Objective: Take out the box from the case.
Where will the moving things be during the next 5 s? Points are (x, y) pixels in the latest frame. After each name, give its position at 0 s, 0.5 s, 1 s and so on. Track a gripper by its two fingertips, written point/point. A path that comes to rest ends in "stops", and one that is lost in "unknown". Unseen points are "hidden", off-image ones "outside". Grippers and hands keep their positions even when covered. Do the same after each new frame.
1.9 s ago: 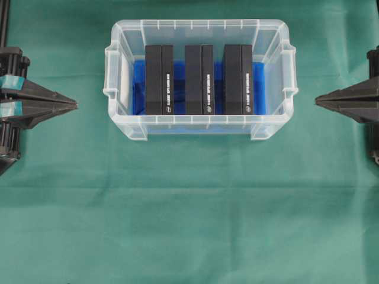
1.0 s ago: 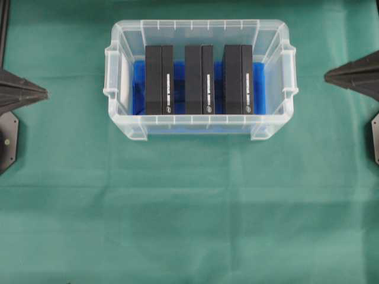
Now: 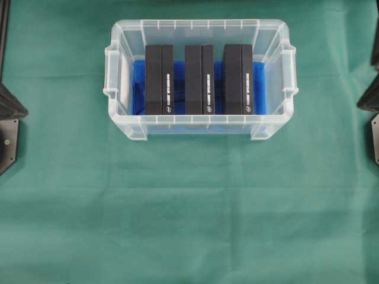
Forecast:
robot's left gripper: (25, 108)/(25, 109) (20, 111)/(20, 112) (10, 111)/(11, 112) (14, 95)/(15, 95) (17, 60)/(18, 60) (5, 62)/(12, 63) outside/(29, 60) outside/(32, 64) outside/(32, 65) outside/(29, 66) outside/(34, 64)
robot's right gripper: (362, 106)/(362, 104) (375, 109)/(376, 107) (378, 100)/outside outside outside (359, 50)/outside (349, 49)/outside (349, 48)/outside (349, 48)/outside (348, 48)/outside (276, 43)/(323, 44)

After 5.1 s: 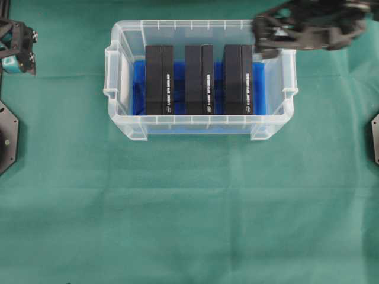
robot's right gripper: (266, 43)/(313, 44) (204, 57)/(250, 57) (176, 58)/(222, 59) (174, 60)/(219, 61) (174, 60)/(219, 60) (178, 60)/(224, 59) (177, 62)/(222, 62) (176, 66)/(221, 64) (178, 72)/(220, 70) (180, 74)/(221, 72) (179, 79)/(218, 79)

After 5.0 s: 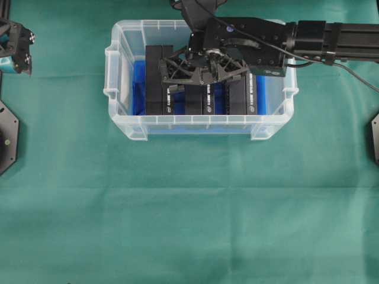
black camera box: (199, 82) (199, 82) (198, 82) (198, 79) (200, 74) (204, 64) (206, 53) (207, 54) (207, 54) (207, 54) (207, 68)
robot's right gripper: (179, 80)/(218, 79) (179, 85)/(217, 85) (180, 86)/(210, 87) (182, 84)/(212, 85) (184, 75)/(216, 75) (183, 57)/(218, 58) (185, 44)/(222, 46) (186, 44)/(224, 46) (186, 45)/(224, 46) (186, 44)/(224, 46) (186, 51)/(223, 52)

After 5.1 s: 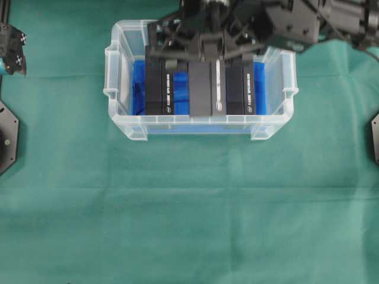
black camera box: (207, 73) (204, 129) (210, 179) (209, 189) (206, 194) (203, 201) (205, 204) (204, 195) stops
robot's left gripper: outside/(25, 64) outside/(25, 63) outside/(25, 64) outside/(25, 63) outside/(25, 64) outside/(25, 63) outside/(25, 63) outside/(26, 63) outside/(26, 63) outside/(24, 63) outside/(17, 62)
robot's right gripper: (186, 59)/(224, 61) (182, 113)/(221, 114) (188, 167)/(228, 168) (189, 173)/(230, 175) (184, 182)/(221, 183) (188, 193)/(220, 194) (189, 197)/(222, 199) (185, 194)/(225, 196) (187, 172)/(232, 173) (186, 164)/(233, 164) (237, 158)/(285, 155)

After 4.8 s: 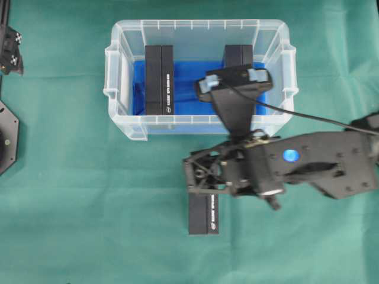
robot's left gripper: outside/(22, 63) outside/(12, 63) outside/(10, 65) outside/(15, 66) outside/(16, 66) outside/(23, 65) (39, 55)/(78, 56) (116, 53)/(156, 55) (138, 55)/(179, 57) (139, 55)/(179, 58) (132, 54)/(173, 57)
robot's right gripper: (208, 163)/(256, 161) (281, 145)/(330, 143) (324, 135)/(371, 133) (323, 90)/(369, 90) (326, 56)/(371, 57) (326, 56)/(370, 58) (325, 57)/(369, 59) (321, 56)/(365, 58) stops

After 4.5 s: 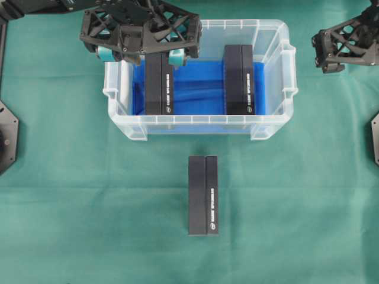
robot's left gripper: (138, 55)/(179, 57) (131, 54)/(173, 56) (130, 54)/(171, 56) (130, 55)/(170, 56) (135, 61)/(173, 61) (137, 68)/(174, 68) (138, 73)/(173, 74) (141, 75)/(175, 75) (142, 76)/(176, 76) (143, 78)/(176, 78) (140, 82)/(173, 82)
robot's right gripper: (320, 57)/(364, 58) (320, 57)/(363, 58) (320, 58)/(363, 58) (317, 57)/(360, 58) (317, 57)/(360, 58) (317, 58)/(360, 58) (317, 58)/(360, 58) (317, 59)/(360, 59) (316, 59)/(359, 60) (313, 59)/(356, 60) (312, 59)/(355, 60)

